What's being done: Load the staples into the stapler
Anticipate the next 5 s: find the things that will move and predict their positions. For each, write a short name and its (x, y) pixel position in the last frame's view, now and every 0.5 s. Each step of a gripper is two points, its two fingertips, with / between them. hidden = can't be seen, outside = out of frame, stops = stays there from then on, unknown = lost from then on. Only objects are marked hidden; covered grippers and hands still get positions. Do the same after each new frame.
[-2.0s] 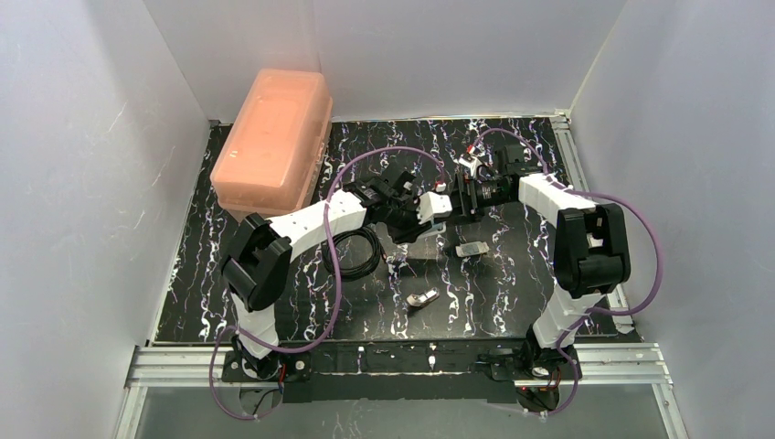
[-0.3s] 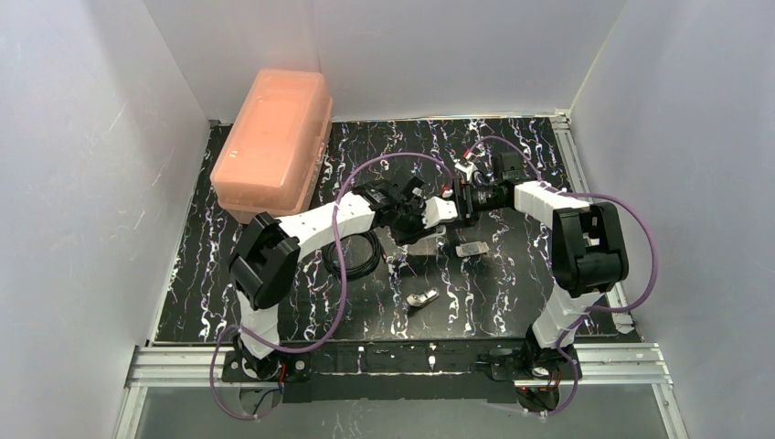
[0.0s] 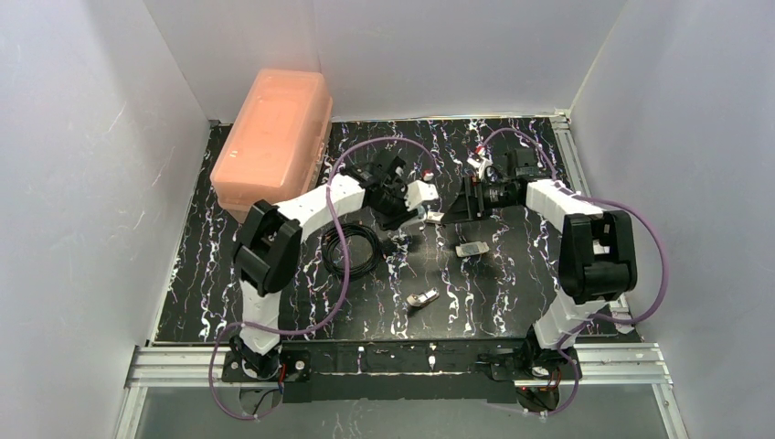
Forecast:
light blue stapler: (408, 218) (396, 212) stops
robot's left gripper: (394, 220)/(396, 228) (383, 213)/(385, 222) (379, 197)/(385, 218) (355, 179)/(370, 204) (349, 189)/(365, 209) (342, 192)/(359, 209) (341, 212)/(357, 227) (338, 216)/(354, 234) stops
robot's right gripper: (441, 220)/(453, 220) (454, 224)/(471, 211) (462, 247)/(474, 225) (451, 292)/(446, 265) (436, 298)/(427, 272) (428, 293)/(425, 280) (428, 296)/(425, 275) (440, 305)/(435, 278) (429, 316)/(422, 291) (423, 311)/(420, 296) (418, 307)/(416, 300)

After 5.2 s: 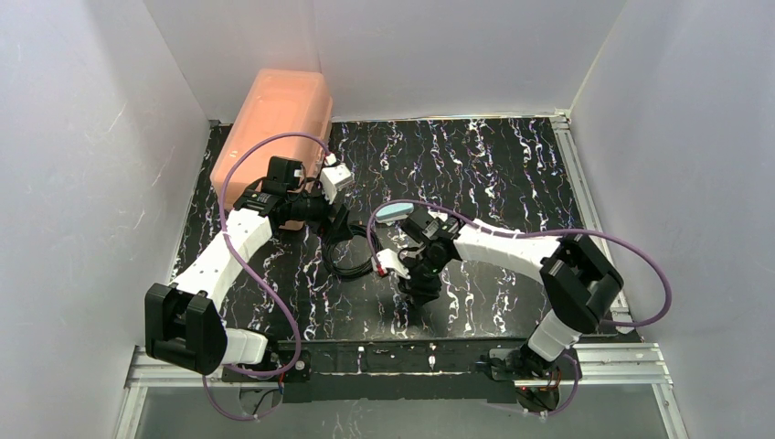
small beige stapler: hidden hidden hidden hidden hidden hidden (413, 288) (413, 285) (412, 257) (412, 251) (411, 248)
robot's left gripper: (339, 216)/(353, 235) (340, 226)/(353, 245) (340, 227)/(353, 245) (339, 227)/(353, 245) (339, 227)/(353, 245) (338, 224)/(353, 243) (338, 222)/(353, 241) (340, 225)/(354, 244) (364, 232)/(377, 241) (395, 238)/(408, 237) (408, 248)/(421, 244)
robot's right gripper: (416, 306)/(413, 296) (413, 296)/(409, 272) (413, 289)/(419, 261) (406, 290)/(416, 264) (404, 294)/(411, 275) (414, 285)/(420, 267) (422, 294)/(426, 273) (420, 286)/(422, 277) (419, 261)/(420, 251) (421, 251)/(421, 240) (425, 252)/(426, 242)

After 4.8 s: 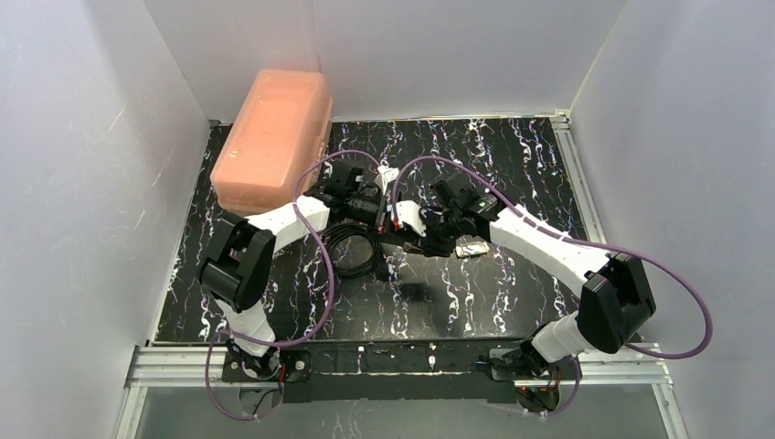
small beige stapler: (412, 249) (411, 247) (409, 246) (410, 247) (410, 247) (416, 254) (423, 262) (429, 271) (431, 273) (431, 274) (428, 265)
robot's left gripper: (406, 245)/(419, 241) (414, 252)/(421, 249) (417, 251)/(422, 248) (417, 250)/(424, 247) (418, 250)/(423, 248) (415, 252)/(424, 250) (407, 249)/(418, 247) (379, 234)/(396, 236) (374, 234)/(392, 238) (374, 240)/(392, 243) (387, 247)/(402, 246)
robot's right gripper: (425, 254)/(426, 244) (426, 252)/(427, 242) (428, 251)/(429, 241) (426, 251)/(426, 242) (426, 251)/(427, 241) (428, 253)/(429, 243) (435, 266)/(435, 257) (438, 280)/(438, 272) (437, 280)/(437, 259) (439, 273)/(439, 264) (432, 260)/(433, 250)

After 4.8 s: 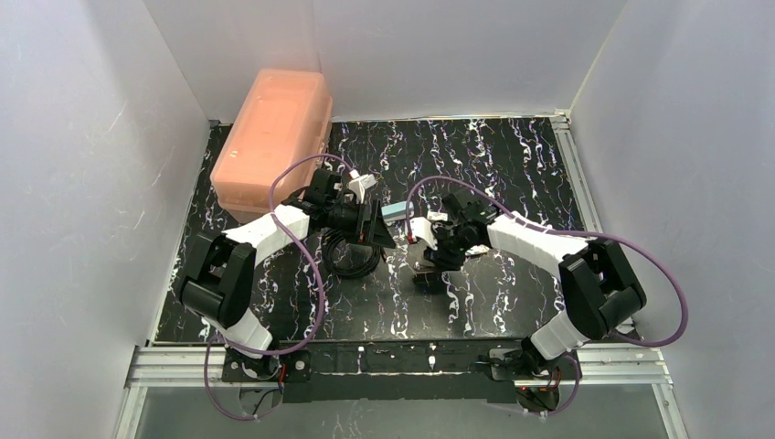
small beige stapler: (431, 268) (423, 258) (419, 253) (418, 255) (417, 256) (418, 258) (418, 257) (418, 256) (420, 255) (427, 257) (428, 257)
robot's left gripper: (379, 245)/(396, 245) (406, 258)/(420, 251) (413, 253)/(425, 245) (419, 256)/(424, 252) (419, 258)/(428, 251) (420, 260)/(425, 256) (422, 259)/(424, 257) (419, 262)/(428, 254) (413, 259)/(424, 251) (382, 238)/(399, 235) (370, 231)/(391, 234)
robot's right gripper: (437, 269)/(437, 260) (429, 251)/(430, 242) (429, 254)/(430, 244) (430, 259)/(431, 249) (429, 259)/(430, 249) (429, 262)/(430, 252) (430, 261)/(431, 251) (429, 260)/(430, 251) (430, 260)/(430, 250) (440, 258)/(441, 249) (439, 264)/(440, 255)

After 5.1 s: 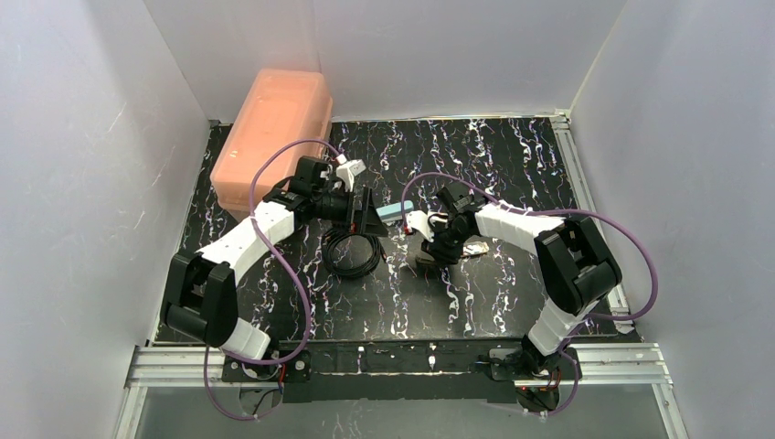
robot's left gripper: (367, 230)/(388, 233) (359, 223)/(382, 225) (348, 203)/(374, 211) (316, 175)/(349, 186) (275, 155)/(317, 165) (276, 159)/(317, 169) (279, 163)/(319, 172) (282, 163)/(321, 171) (287, 164)/(325, 174) (276, 164)/(316, 174) (275, 165)/(314, 174)
robot's right gripper: (438, 264)/(439, 255) (437, 264)/(438, 252) (435, 265)/(439, 238) (452, 206)/(476, 180) (475, 168)/(510, 148) (478, 168)/(513, 150) (480, 167)/(517, 152) (482, 166)/(519, 153) stops

